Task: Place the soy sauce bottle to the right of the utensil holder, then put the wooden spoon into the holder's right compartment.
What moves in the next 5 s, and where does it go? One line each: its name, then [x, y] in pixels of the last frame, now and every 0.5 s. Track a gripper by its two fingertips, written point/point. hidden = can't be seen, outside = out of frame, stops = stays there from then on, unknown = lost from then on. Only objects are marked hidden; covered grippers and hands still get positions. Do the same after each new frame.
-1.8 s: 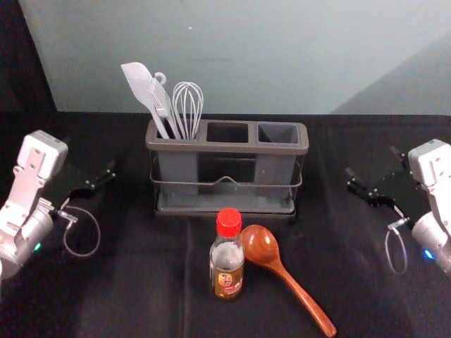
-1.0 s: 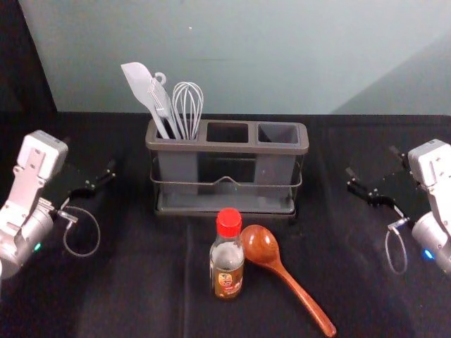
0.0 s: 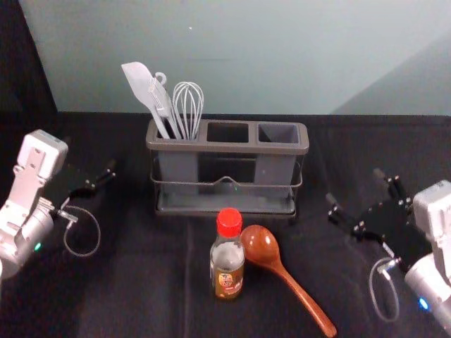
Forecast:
soy sauce bottle with red cap: [228, 255] [228, 255] [228, 255] [228, 255] [228, 255] [228, 255] [228, 254] [269, 228] [332, 209] [340, 183] [332, 170]
robot's right gripper: [333, 198]/[377, 174] [282, 220]/[327, 191] [260, 242]/[303, 209] [234, 249]/[274, 214] [209, 235]/[248, 200] [205, 234]/[235, 206] [221, 224]/[236, 209] [258, 198]/[274, 184] [341, 177]/[358, 167] [344, 148]/[360, 140] [335, 133]/[350, 125]

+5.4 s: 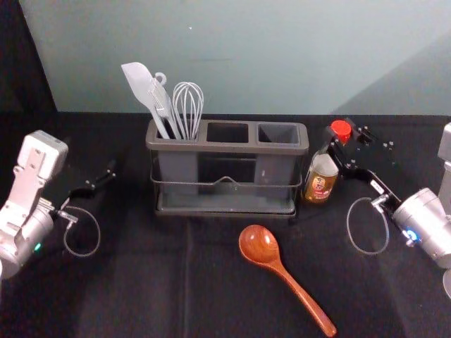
soy sauce bottle with red cap: [326, 163] [321, 163] [316, 163] [316, 164] stops
robot's right gripper: [331, 131]/[345, 124] [330, 133]/[345, 126] [328, 135]/[345, 127] [334, 115]/[374, 98] [290, 166]/[333, 143] [250, 226]/[288, 200] [243, 234]/[280, 208] [244, 236]/[280, 209] [240, 244]/[277, 219] [239, 252]/[276, 229] [240, 253]/[277, 230]

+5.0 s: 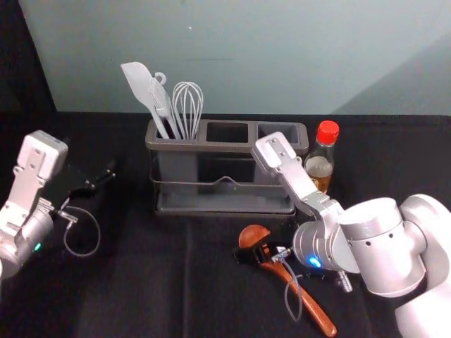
wooden spoon: [283, 274] [283, 274] [283, 274] [282, 270] [288, 245] [300, 201] [306, 170] [305, 169] [300, 149] [287, 100] [276, 56]
robot's right gripper: [240, 253]/[276, 230] [240, 255]/[276, 232] [240, 256]/[276, 233] [241, 254]/[272, 234] [245, 231]/[279, 209] [258, 161]/[300, 136] [266, 144]/[310, 117] [265, 144]/[310, 117] [258, 124]/[302, 96] [247, 55]/[289, 27] [242, 30]/[280, 4]

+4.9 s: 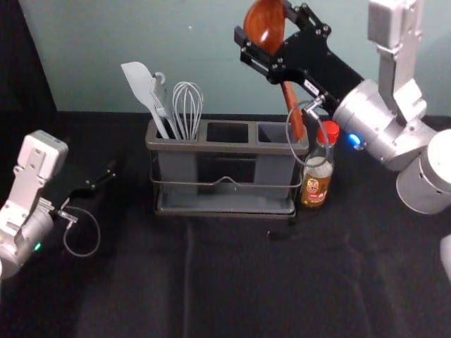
wooden spoon: [276, 57] [271, 51] [271, 68] [274, 100] [273, 115] [271, 119] [262, 125] [266, 131] stops
robot's right gripper: [242, 33]/[280, 6] [242, 18]/outside [245, 35]/[282, 17] [249, 66]/[285, 48] [248, 84]/[283, 66] [244, 88]/[280, 69] [241, 88]/[283, 66] [262, 24]/[312, 2] outside [389, 7]/outside [387, 68]/[436, 58]

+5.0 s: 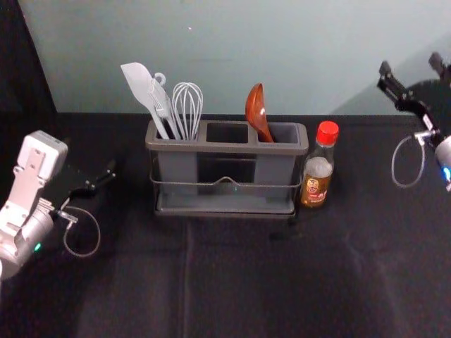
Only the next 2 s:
robot's right gripper: [387, 68]/[436, 58] [367, 116]/[411, 104] [350, 140]/[392, 124] stops

